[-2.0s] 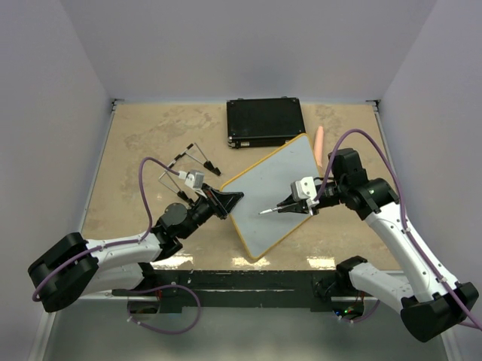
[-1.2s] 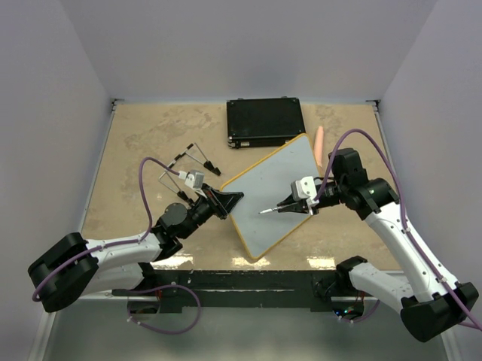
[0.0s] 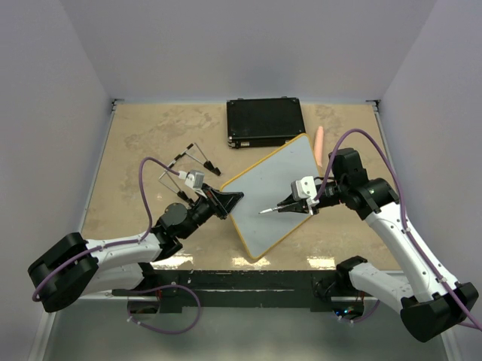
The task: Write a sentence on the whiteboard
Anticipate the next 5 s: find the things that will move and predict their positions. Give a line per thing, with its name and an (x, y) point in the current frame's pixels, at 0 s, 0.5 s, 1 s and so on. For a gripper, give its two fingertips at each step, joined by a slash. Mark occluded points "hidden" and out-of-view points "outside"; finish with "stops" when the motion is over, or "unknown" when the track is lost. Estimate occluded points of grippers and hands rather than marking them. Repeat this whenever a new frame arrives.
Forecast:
white marker pen: (276, 209) (276, 208) (275, 208) (273, 208) (267, 195) (268, 187) stops
robot's right gripper: (279, 208)/(278, 205) (278, 207)/(278, 205) (277, 207)/(277, 204) (274, 207)/(273, 204) (268, 192)/(268, 189) (268, 186)/(268, 183) (267, 184)/(268, 181) (266, 184)/(267, 182) (264, 187)/(265, 184) (265, 188)/(265, 185) (270, 186)/(270, 184)

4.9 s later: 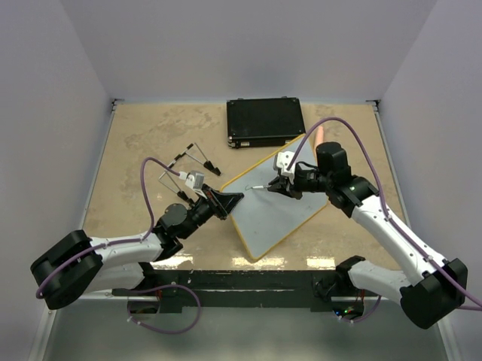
white marker pen: (268, 187) (269, 185) (270, 184) (271, 182) (272, 184) (273, 185) (273, 184) (272, 182) (273, 180) stops
robot's right gripper: (269, 186)/(270, 184) (271, 192)/(271, 189) (267, 198)/(267, 196) (273, 182)/(273, 179) (274, 187)/(275, 184) (275, 186)/(275, 183) (274, 182)/(274, 180) (271, 183)/(271, 181) (273, 179)/(274, 177) stops

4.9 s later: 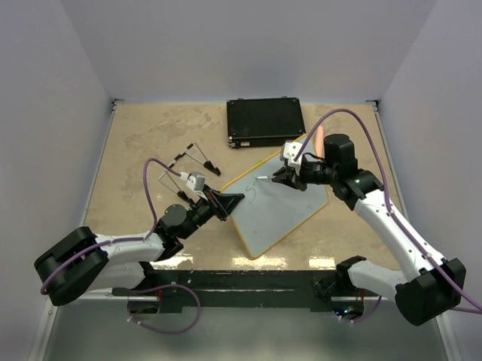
robot's right gripper: (274, 177)/(274, 175) (273, 177)/(273, 175) (275, 184)/(275, 182) (276, 187)/(276, 185) (278, 177)/(279, 175) (278, 175)/(278, 173) (279, 179)/(279, 177) (280, 185)/(280, 182) (279, 183)/(279, 181) (278, 177)/(279, 174) (281, 176)/(281, 173)

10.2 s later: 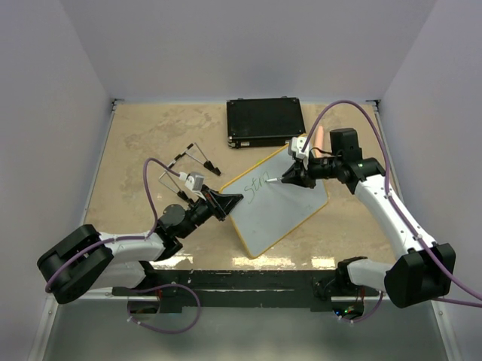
white marker pen: (282, 179) (282, 179) (282, 179) (283, 180) (290, 173) (295, 169) (295, 170) (292, 169) (289, 168) (287, 170) (288, 175)
robot's right gripper: (283, 179)/(283, 176) (282, 179)/(282, 176) (282, 179)/(282, 176) (283, 180)/(284, 178) (292, 170)/(292, 168) (297, 169)/(297, 167) (297, 171)/(297, 169) (293, 174)/(294, 172) (289, 169)/(290, 166) (287, 168)/(288, 166) (289, 174)/(289, 172)

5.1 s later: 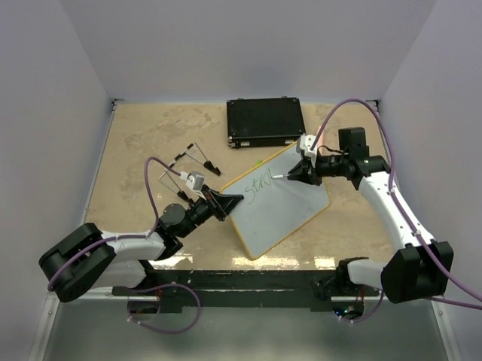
white marker pen: (288, 176) (288, 178) (288, 173) (287, 168) (290, 173) (292, 174) (294, 169) (294, 165) (292, 168) (292, 172) (293, 172)
robot's right gripper: (289, 176)/(289, 173) (290, 179)/(290, 177) (289, 172)/(289, 170) (289, 167)/(289, 165) (291, 168)/(291, 166) (293, 176)/(293, 174) (295, 168)/(296, 166) (295, 165)/(295, 163) (293, 166)/(294, 164) (293, 173)/(293, 171) (295, 172)/(295, 169)

